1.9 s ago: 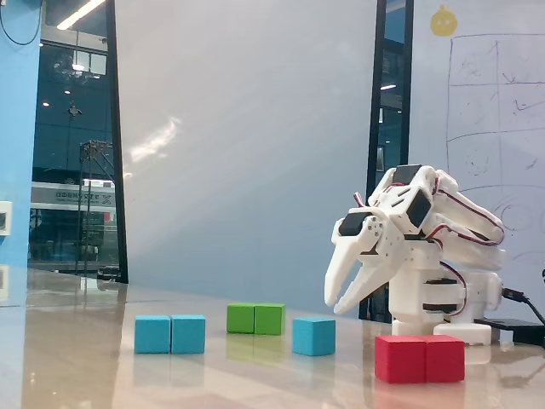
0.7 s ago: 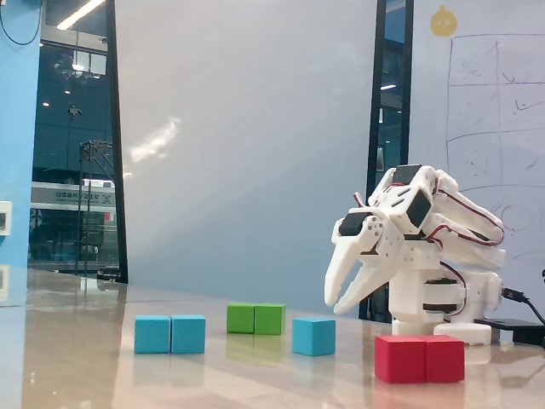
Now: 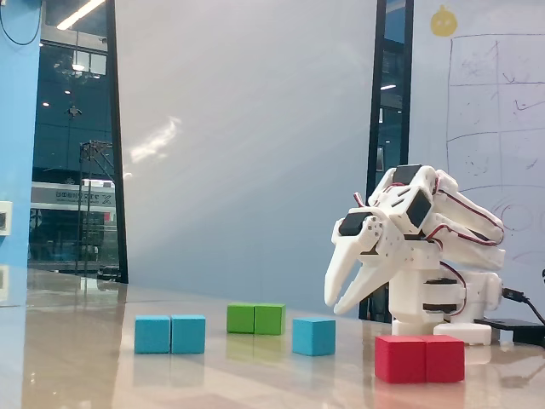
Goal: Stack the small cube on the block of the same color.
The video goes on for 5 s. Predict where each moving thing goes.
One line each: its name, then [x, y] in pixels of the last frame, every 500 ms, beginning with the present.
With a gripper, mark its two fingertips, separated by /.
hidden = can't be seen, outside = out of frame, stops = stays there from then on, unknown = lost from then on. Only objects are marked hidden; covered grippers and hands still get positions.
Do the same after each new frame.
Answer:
blue cube: [313, 337] [313, 337] [313, 337] [313, 337] [313, 337] [313, 337] [313, 337] [313, 337] [313, 335] [310, 330] [280, 285]
gripper: [336, 311]/[333, 308] [336, 311]/[333, 308] [327, 244]/[323, 240] [325, 262]/[321, 261] [326, 287]/[321, 286] [325, 304]/[318, 301] [330, 314]/[298, 309] [328, 332]/[294, 330] [321, 339]/[295, 338] [317, 339]/[297, 337] [289, 281]/[268, 274]

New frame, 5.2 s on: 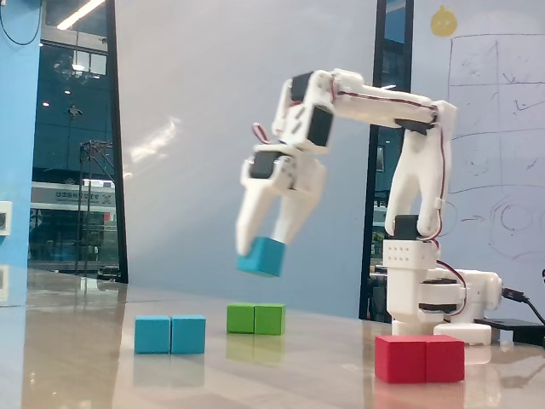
blue cube: [261, 256] [184, 262] [185, 298] stops
gripper: [269, 265]/[246, 257] [192, 270]/[166, 261] [194, 303]/[168, 298] [193, 303]/[166, 298] [193, 302]/[146, 293] [189, 298]/[130, 287] [186, 292]/[132, 281] [218, 256]/[215, 254] [304, 277]/[298, 271] [322, 310]/[317, 303] [319, 306]/[314, 299]

